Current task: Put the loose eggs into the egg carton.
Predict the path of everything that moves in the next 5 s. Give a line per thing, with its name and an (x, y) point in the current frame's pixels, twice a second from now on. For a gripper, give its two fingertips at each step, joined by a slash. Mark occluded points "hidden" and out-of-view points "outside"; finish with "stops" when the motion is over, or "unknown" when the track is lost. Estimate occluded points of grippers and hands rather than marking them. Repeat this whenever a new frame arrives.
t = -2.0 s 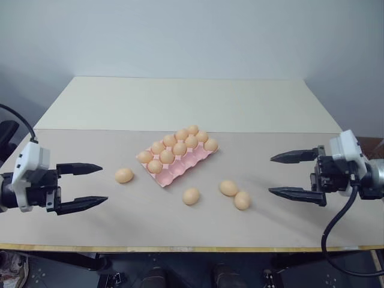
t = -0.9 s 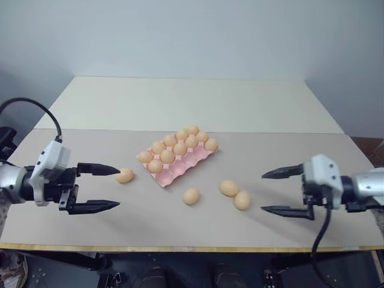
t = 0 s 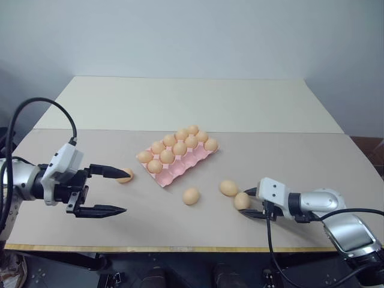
brown egg: (242, 201) (239, 169) (201, 148) (201, 150) (199, 151) (199, 151) (199, 151) (199, 151) (199, 151) hidden (199, 151)
brown egg: (228, 188) (228, 188) (228, 188) (228, 188) (228, 188) (228, 188) (228, 188) (223, 180) (204, 156) (190, 157) (187, 158)
left gripper: (131, 176)/(127, 210) (122, 151)/(128, 181) (118, 144)/(126, 172) (118, 149)/(124, 177) (111, 163)/(114, 194) (108, 167)/(110, 198) (115, 167)/(116, 199) (117, 164)/(119, 195) (116, 147)/(122, 176) (114, 150)/(121, 179) (112, 159)/(115, 190)
right gripper: (242, 193)/(238, 211) (241, 159)/(234, 179) (205, 141)/(196, 156) (212, 133)/(200, 154) (256, 167)/(253, 196) (265, 166)/(263, 196) (229, 172)/(223, 197) (222, 172)/(216, 187) (204, 148)/(197, 163) (191, 145)/(181, 163) (224, 156)/(218, 182)

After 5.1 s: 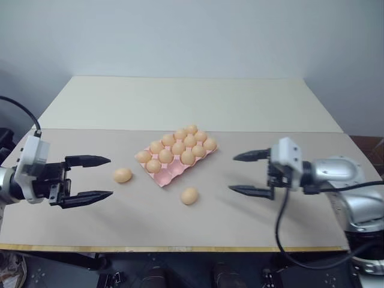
brown egg: (190, 196) (190, 196) (190, 196) (190, 196) (181, 179) (173, 165) stops
left gripper: (111, 161)/(113, 193) (112, 165)/(113, 198) (114, 169)/(114, 202) (115, 173)/(114, 206) (111, 162)/(114, 193) (107, 153)/(113, 183) (106, 155)/(112, 184) (101, 160)/(108, 187) (88, 163)/(100, 186) (96, 163)/(111, 181) (116, 165)/(128, 179)
right gripper: (233, 158)/(228, 187) (224, 171)/(224, 200) (202, 177)/(203, 206) (184, 181)/(186, 208) (175, 168)/(174, 189) (169, 155)/(165, 173) (178, 148)/(173, 174) (211, 156)/(207, 185) (234, 158)/(230, 187) (239, 157)/(234, 186) (237, 155)/(231, 184)

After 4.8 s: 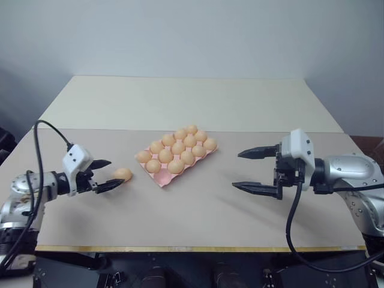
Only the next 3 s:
brown egg: (123, 175) (121, 175) (118, 171) (139, 168) (157, 169) (161, 174) (162, 176)
left gripper: (112, 163)/(125, 180) (122, 167)/(133, 178) (127, 165)/(132, 177) (147, 161)/(151, 174) (154, 158)/(160, 174) (139, 151)/(145, 174) (110, 155)/(115, 182)

